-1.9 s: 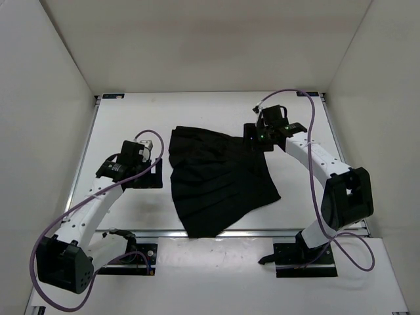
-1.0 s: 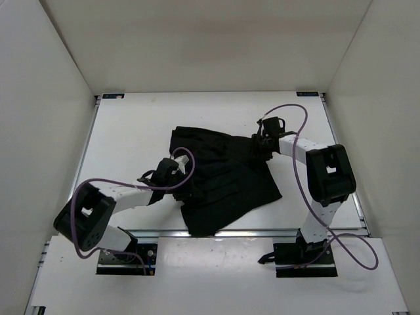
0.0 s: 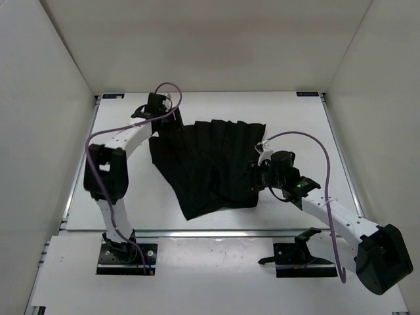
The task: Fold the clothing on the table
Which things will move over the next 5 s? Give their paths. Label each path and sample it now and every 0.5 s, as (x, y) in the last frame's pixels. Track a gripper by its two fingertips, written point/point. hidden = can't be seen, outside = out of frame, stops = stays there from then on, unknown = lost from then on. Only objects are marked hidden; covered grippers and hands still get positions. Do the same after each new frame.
black pleated skirt: (209, 163) (209, 163) (209, 162) (209, 158) (209, 158) (209, 159) (209, 159) (210, 158) (212, 157) (209, 151) (204, 132)
robot's left gripper: (173, 134)/(187, 130) (182, 197)/(196, 196) (181, 200)/(196, 197) (165, 184)/(182, 181) (166, 189)/(182, 187) (173, 193)/(189, 191) (179, 193)/(182, 193) (182, 189)/(183, 189) (183, 183)/(184, 182) (169, 161)/(170, 160) (147, 125)/(148, 124)
robot's right gripper: (236, 184)/(240, 183) (239, 188)/(244, 186) (240, 192)/(244, 191) (239, 195)/(244, 194) (239, 197)/(243, 196) (239, 197)/(243, 196) (239, 197)/(243, 196) (244, 193)/(252, 193) (240, 198)/(244, 198) (249, 172)/(249, 172) (274, 126)/(274, 126)

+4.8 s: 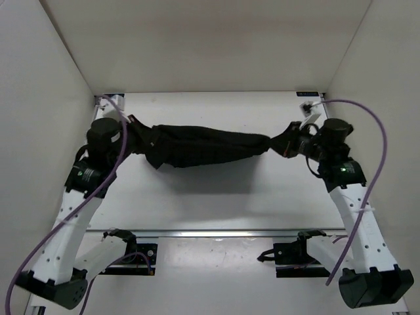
black pleated skirt: (205, 146) (204, 113) (203, 81) (208, 112) (213, 144) (219, 173) (224, 176) (223, 169) stops
robot's left gripper: (157, 133)/(158, 132) (160, 101)/(161, 100) (158, 104)/(159, 103) (167, 185)/(168, 185) (164, 196)/(165, 196) (164, 185)/(165, 184) (175, 171)/(176, 170) (165, 156)/(175, 151) (173, 160)/(183, 157) (181, 164)/(190, 163) (186, 160)/(186, 160)
robot's right gripper: (267, 142)/(267, 142) (255, 101)/(255, 101) (262, 97)/(262, 97) (252, 175)/(252, 175) (258, 189)/(258, 189) (274, 182)/(274, 182) (271, 176)/(271, 176) (268, 154)/(276, 156) (268, 156)/(278, 159) (268, 158)/(277, 161) (269, 166)/(274, 169)

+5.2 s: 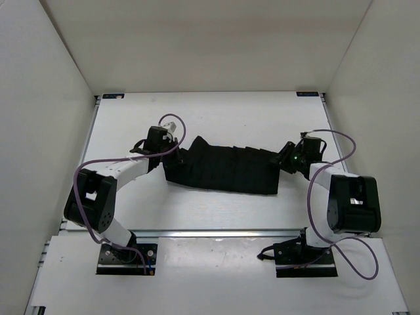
black pleated skirt: (222, 168) (221, 168) (220, 169) (219, 169) (218, 170) (217, 170) (218, 172) (218, 174) (217, 177) stops
robot's left gripper: (187, 160)/(187, 160) (187, 162)/(187, 162) (185, 163)/(185, 163) (185, 164)/(185, 164) (184, 162)/(184, 162) (179, 170)/(181, 169) (175, 175)/(182, 174) (169, 181)/(181, 178) (175, 187)/(175, 187) (166, 198)/(178, 195) (164, 203)/(175, 199)
robot's right gripper: (271, 161)/(275, 163) (272, 159)/(272, 159) (272, 158)/(273, 159) (275, 157)/(275, 157) (273, 156)/(273, 156) (273, 156)/(273, 156) (272, 156)/(272, 156) (272, 156)/(272, 156) (272, 156)/(272, 156) (266, 155)/(267, 156) (269, 157)/(276, 161)

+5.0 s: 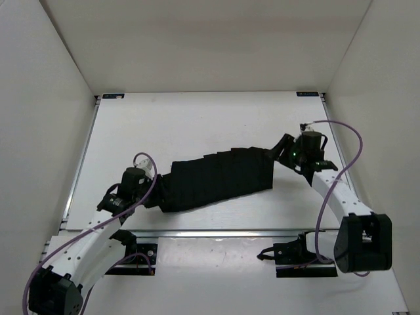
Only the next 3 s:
black pleated skirt: (217, 179) (216, 179) (214, 179) (215, 165) (204, 160) stops
robot's left gripper: (164, 200)/(175, 197) (165, 214)/(175, 208) (169, 209)/(169, 209) (184, 184)/(184, 184) (184, 178)/(184, 178) (179, 181)/(184, 178) (165, 191)/(181, 185)
robot's right gripper: (268, 154)/(276, 157) (265, 182)/(273, 189) (268, 184)/(268, 184) (250, 141)/(250, 141) (188, 166)/(188, 166) (178, 173)/(184, 172) (205, 154)/(212, 152)

